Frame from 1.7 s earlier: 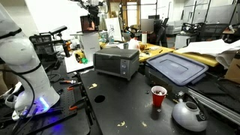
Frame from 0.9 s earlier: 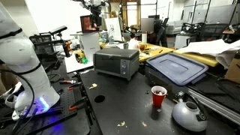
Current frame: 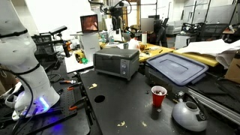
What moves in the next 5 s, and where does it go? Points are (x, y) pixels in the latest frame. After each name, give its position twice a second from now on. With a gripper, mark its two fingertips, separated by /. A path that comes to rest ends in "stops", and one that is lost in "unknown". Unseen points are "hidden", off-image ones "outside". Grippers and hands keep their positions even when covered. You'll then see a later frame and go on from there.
gripper: (118, 34)/(115, 30) (127, 39)/(126, 35) (134, 43)/(137, 38) (140, 48)/(146, 42) (146, 56)/(154, 49) (149, 62)/(158, 55) (149, 63)/(158, 56) (156, 70)/(166, 64) (165, 79)/(178, 73) (170, 86)/(184, 81) (173, 89)/(188, 83)

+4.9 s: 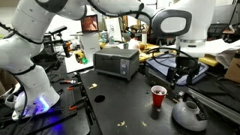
gripper: (174, 89)/(188, 83) (169, 88)/(184, 84) (164, 86)/(179, 82) (153, 84)/(166, 80) (147, 88)/(158, 83) (144, 94)/(154, 87) (144, 95)/(154, 89) (145, 96)/(154, 89) (146, 98)/(155, 90) (149, 98)/(158, 90) (150, 100)/(159, 92)

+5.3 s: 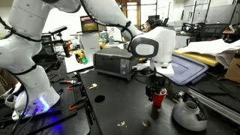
red plastic cup: (159, 96) (159, 95) (157, 93) (153, 91) (149, 88) (144, 85) (140, 84) (138, 84) stops
gripper: (151, 101)/(157, 95) (155, 97)/(156, 96) (155, 92)/(156, 92) (152, 91)/(152, 90) (148, 88)/(148, 88) (143, 86)/(143, 85) (139, 85)/(139, 85) (135, 89)/(135, 86) (134, 91)/(136, 83) (136, 87)/(138, 79) (142, 81)/(145, 72)

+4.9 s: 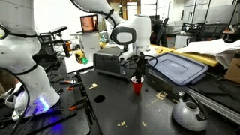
gray kettle with black handle: (190, 114) (190, 114) (190, 114) (190, 114) (190, 114) (190, 114) (190, 114) (189, 114) (186, 111) (179, 104) (169, 99)
gripper: (140, 82)/(142, 74) (150, 78)/(156, 69) (159, 80)/(170, 71) (171, 85)/(185, 77) (180, 94)/(199, 87) (183, 99)/(202, 92) (187, 102)/(202, 96) (193, 102)/(197, 101) (190, 99)/(194, 98) (182, 91)/(185, 90) (171, 85)/(174, 84)

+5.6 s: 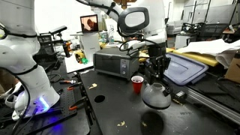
gray kettle with black handle: (156, 94) (155, 90) (153, 86) (153, 83) (157, 82) (157, 80) (154, 78) (153, 76) (153, 73) (153, 72) (152, 71)
gripper: (159, 81)/(162, 79) (155, 78)/(157, 77) (153, 73)/(155, 72) (153, 70)/(155, 69) (156, 69)/(158, 67) (155, 67)/(157, 66) (151, 66)/(153, 65) (149, 63)/(151, 62) (148, 61)/(150, 60) (146, 60)/(148, 59) (144, 60)/(146, 59)

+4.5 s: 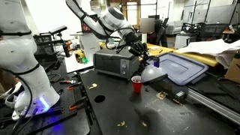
gray kettle with black handle: (153, 72) (152, 71) (150, 71) (150, 68) (149, 68) (148, 68) (148, 67) (147, 68) (145, 70) (141, 70) (142, 71)
gripper: (146, 60)/(148, 59) (144, 60)/(146, 59) (141, 60)/(143, 59) (141, 58)/(142, 57) (141, 57)/(143, 56) (139, 58)/(140, 57) (138, 58)/(140, 57) (137, 58)/(139, 57) (136, 59)/(138, 58) (133, 61)/(135, 60) (135, 59)/(137, 58)

